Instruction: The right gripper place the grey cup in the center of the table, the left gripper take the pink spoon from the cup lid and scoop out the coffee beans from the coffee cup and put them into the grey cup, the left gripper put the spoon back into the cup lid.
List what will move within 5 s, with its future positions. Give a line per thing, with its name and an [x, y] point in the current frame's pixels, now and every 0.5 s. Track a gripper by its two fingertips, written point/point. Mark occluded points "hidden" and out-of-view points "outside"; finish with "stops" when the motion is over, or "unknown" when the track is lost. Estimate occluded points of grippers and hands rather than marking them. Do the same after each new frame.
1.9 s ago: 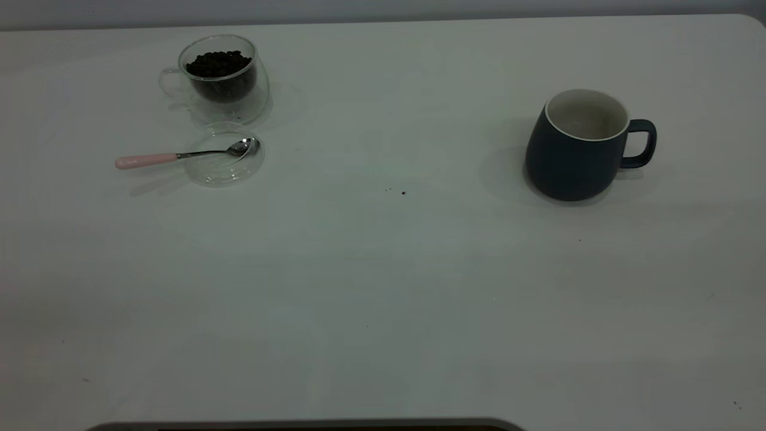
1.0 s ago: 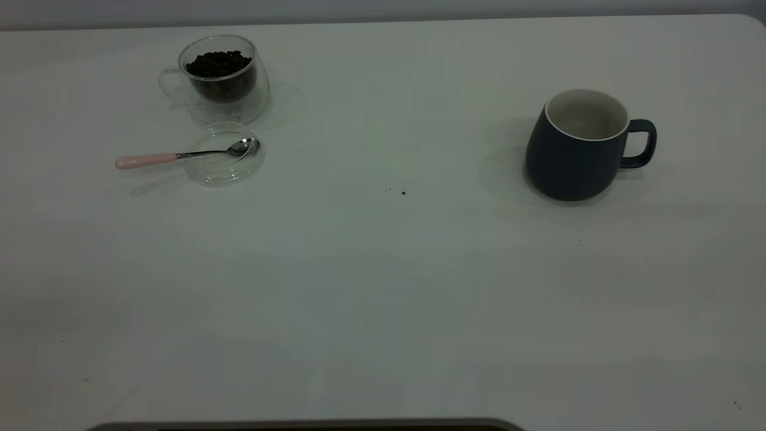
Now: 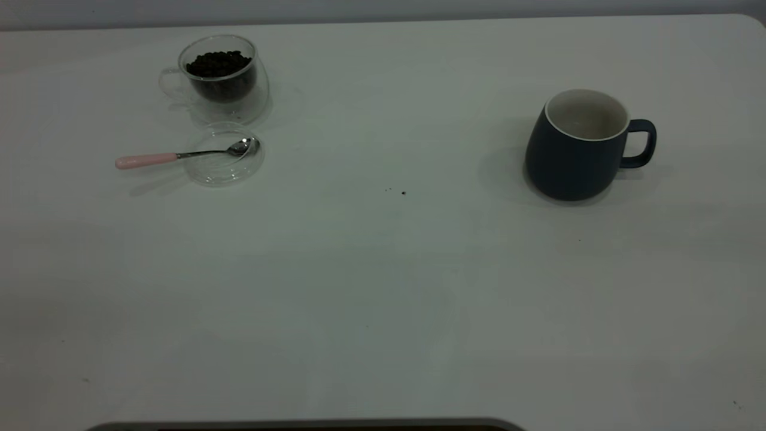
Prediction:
dark grey cup: [584, 145] [584, 145] [584, 145] [573, 144] [518, 140] [463, 136] [413, 133] [389, 136] [375, 138] stops
robot's right gripper: outside outside outside [662, 155]/[681, 120] [634, 150]/[652, 115] [525, 154]/[541, 116] [428, 148]/[451, 109] [396, 62]/[427, 24] outside outside outside

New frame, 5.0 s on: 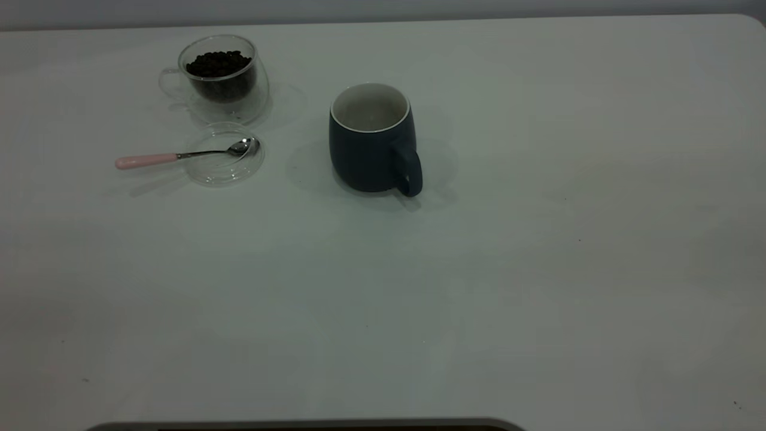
robot's left gripper: outside outside outside outside outside outside outside outside outside/[11, 70] [47, 197]/[70, 151] [103, 191]/[121, 150]

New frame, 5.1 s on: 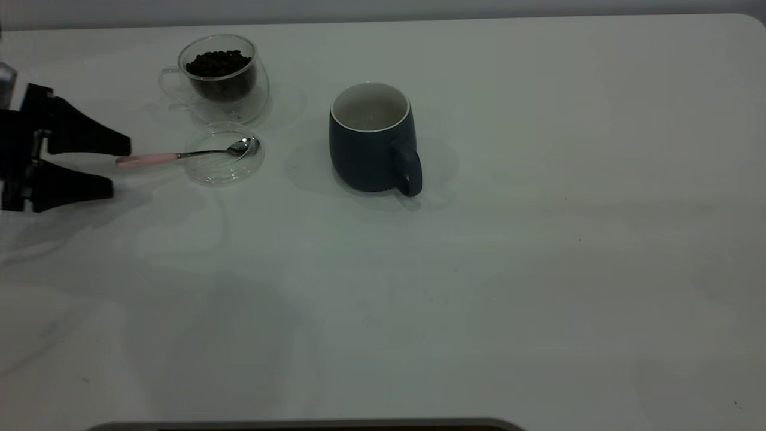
pink-handled spoon: [188, 154] [188, 154] [189, 152] [190, 148] [184, 142] [169, 124] [135, 64] [124, 11] [158, 32] [180, 49] [179, 58]
robot's left gripper: [116, 189]/[134, 148] [146, 181]/[157, 141] [150, 169]/[155, 147] [150, 155]/[152, 147] [147, 159]/[149, 152] [127, 133]/[129, 125] [63, 34]/[66, 26] [89, 8]/[93, 3] [135, 32]/[139, 31] [140, 44]/[145, 42] [141, 69]/[146, 65]

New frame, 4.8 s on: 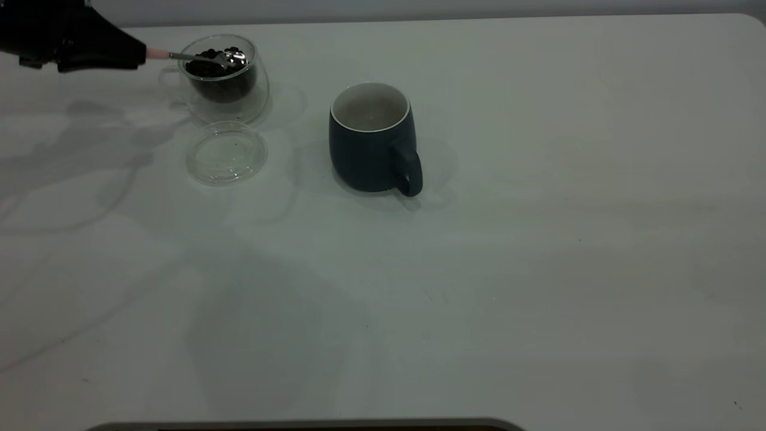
pink-handled spoon: [180, 56] [177, 62] [169, 64] [165, 60] [158, 51] [152, 42] [151, 33] [139, 35] [134, 35] [135, 31] [148, 27]
robot's left gripper: [141, 62]/[146, 58] [141, 70]/[146, 64] [128, 68]/[132, 61] [130, 65]/[133, 58] [121, 65]/[124, 58] [108, 47]/[111, 39] [104, 41]/[105, 32] [93, 46]/[94, 37] [86, 46]/[88, 37] [89, 39]/[89, 29] [95, 38]/[96, 28]

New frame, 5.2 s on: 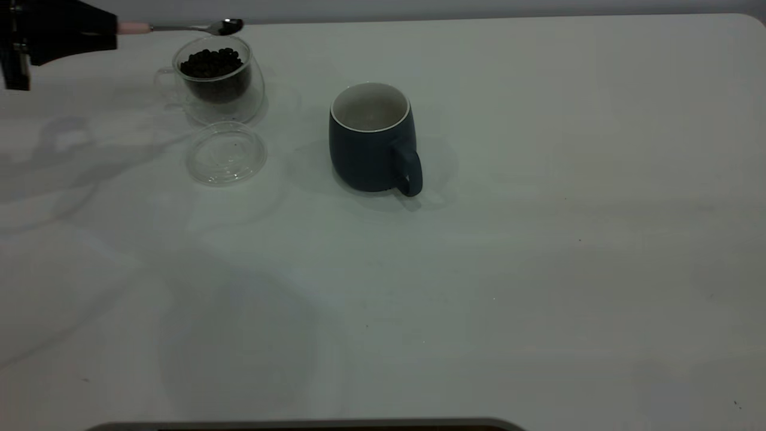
pink-handled spoon: [163, 28] [219, 34] [265, 44] [279, 60] [296, 71] [301, 86] [305, 73] [240, 29] [191, 70] [144, 123] [147, 130]
robot's left gripper: [119, 38]/[120, 28] [182, 41]/[184, 31] [227, 47]/[228, 37] [227, 63]/[229, 54] [252, 73]/[255, 66] [254, 85]/[256, 82] [268, 64]/[270, 64] [185, 33]/[186, 26] [69, 90]/[70, 84] [86, 136]/[87, 129] [98, 137]/[100, 130]

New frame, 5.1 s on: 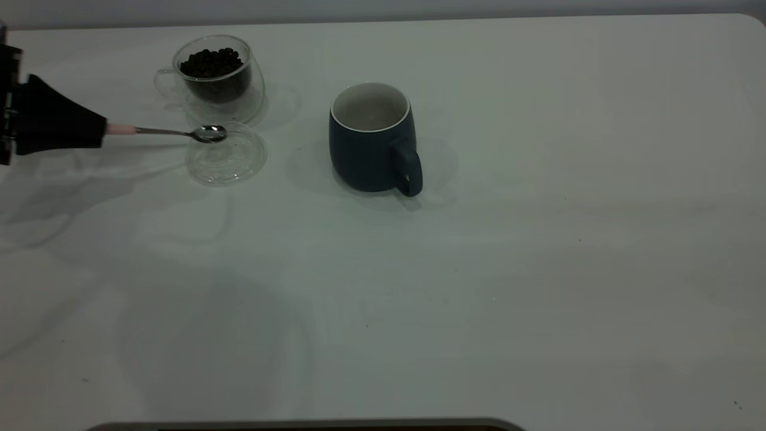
pink-handled spoon: [148, 131] [182, 136] [205, 142] [206, 147] [206, 151] stops
robot's left gripper: [106, 138]/[108, 131] [142, 138]/[145, 132] [163, 150]/[167, 144] [146, 162]/[166, 143] [9, 14]/outside outside outside outside outside outside outside

